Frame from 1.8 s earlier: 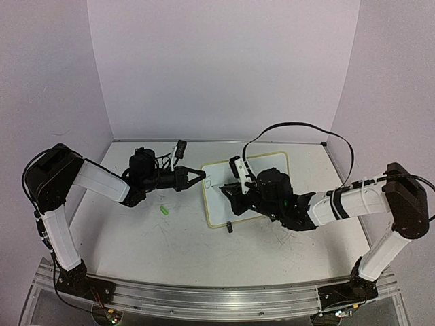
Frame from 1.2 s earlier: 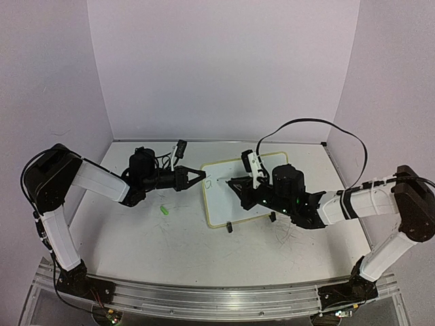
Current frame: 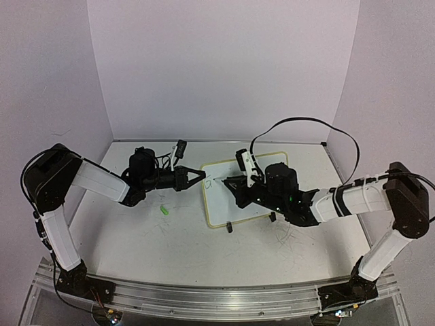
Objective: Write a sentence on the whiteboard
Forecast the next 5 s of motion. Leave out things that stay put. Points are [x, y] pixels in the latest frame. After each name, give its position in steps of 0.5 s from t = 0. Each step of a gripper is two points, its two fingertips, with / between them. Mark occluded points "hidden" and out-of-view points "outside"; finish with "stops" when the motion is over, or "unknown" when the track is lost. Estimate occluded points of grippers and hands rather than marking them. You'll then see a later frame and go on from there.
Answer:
white marker with green tip: [226, 181] [225, 184] [226, 186] [227, 187] [229, 186] [230, 184] [230, 183] [233, 183] [236, 183] [237, 182] [233, 180]
robot's right gripper: [226, 181]/[228, 180] [225, 183]/[227, 182] [226, 186]/[228, 185] [227, 187]/[229, 186] [230, 185]/[232, 185] [230, 183]/[232, 182] [230, 183]/[232, 182] [227, 181]/[229, 180] [232, 184]/[234, 183] [236, 181]/[238, 180] [234, 179]/[235, 179]

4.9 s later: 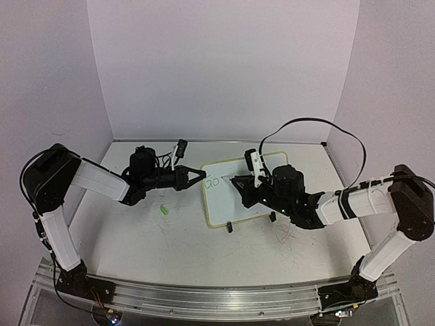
white marker with green tip: [234, 180] [232, 179] [232, 184] [234, 185] [235, 183] [235, 181] [237, 180] [243, 180] [243, 181] [239, 179] [236, 182]
robot's right gripper: [234, 180]/[236, 179] [232, 179]/[234, 178] [232, 185]/[234, 184] [234, 185]/[236, 184] [235, 183]/[237, 182] [236, 182]/[238, 181] [234, 179]/[236, 179] [241, 181]/[243, 180] [243, 180]/[245, 180] [240, 177]/[242, 177] [237, 182]/[238, 182]

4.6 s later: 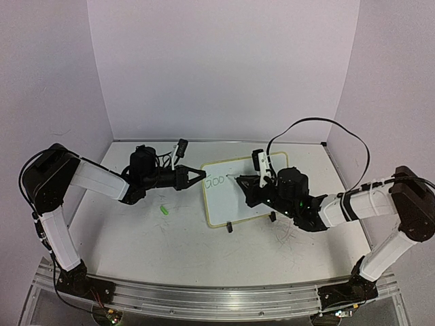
white marker with green tip: [238, 179] [236, 183] [236, 184] [238, 185] [240, 183] [240, 178] [239, 173] [239, 176] [240, 180] [241, 183] [246, 186]
robot's right gripper: [239, 179]/[240, 178] [237, 183]/[239, 182] [237, 184]/[239, 183] [239, 184]/[241, 184] [241, 183]/[243, 182] [241, 177]/[243, 176] [240, 172]/[242, 172] [240, 177]/[242, 176] [241, 181]/[243, 181] [242, 183]/[244, 183] [245, 185]/[247, 185]

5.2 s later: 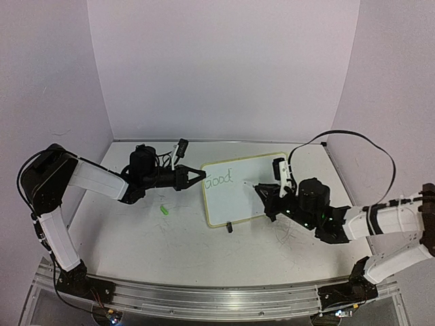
white marker with green tip: [256, 187] [260, 175] [261, 172] [256, 180] [252, 183] [256, 181] [257, 179] [253, 177] [249, 176] [248, 177] [248, 181]
robot's right gripper: [256, 187]/[258, 186] [265, 157]/[267, 156] [262, 168]/[264, 167] [254, 182]/[256, 181] [253, 182]/[255, 181] [256, 181]/[258, 180] [253, 177]/[256, 176] [249, 174]/[251, 174] [249, 174]/[251, 173] [248, 176]/[251, 175] [248, 181]/[250, 181]

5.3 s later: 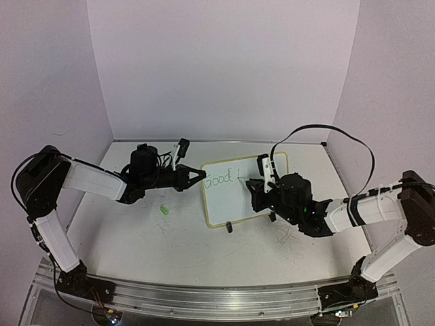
white marker with green tip: [248, 183] [249, 184] [255, 181] [247, 179] [247, 180] [248, 179] [259, 177] [255, 174] [253, 173] [252, 175] [252, 178]
robot's right gripper: [248, 182]/[250, 182] [249, 184]/[251, 183] [255, 181]/[257, 180] [247, 178]/[249, 177] [247, 179]/[249, 178] [248, 178]/[251, 177] [260, 176]/[262, 176] [253, 172]/[255, 171] [253, 173]/[255, 172] [253, 174]/[255, 173] [253, 176]/[255, 176]

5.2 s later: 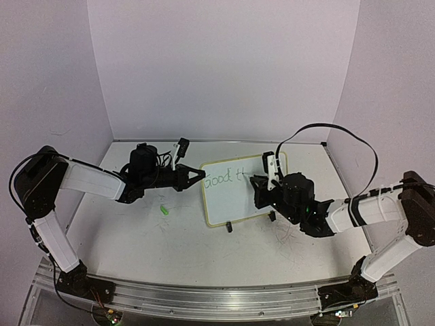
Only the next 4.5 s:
white marker with green tip: [252, 179] [252, 185] [252, 184] [252, 180] [254, 178] [255, 177] [257, 175] stops
robot's right gripper: [252, 179]/[254, 178] [253, 184]/[255, 183] [252, 184]/[255, 183] [252, 179]/[254, 179] [254, 177]/[257, 177] [254, 178]/[257, 178] [255, 181]/[257, 181] [259, 178]/[261, 177] [258, 171]/[260, 171] [256, 173]/[259, 172]

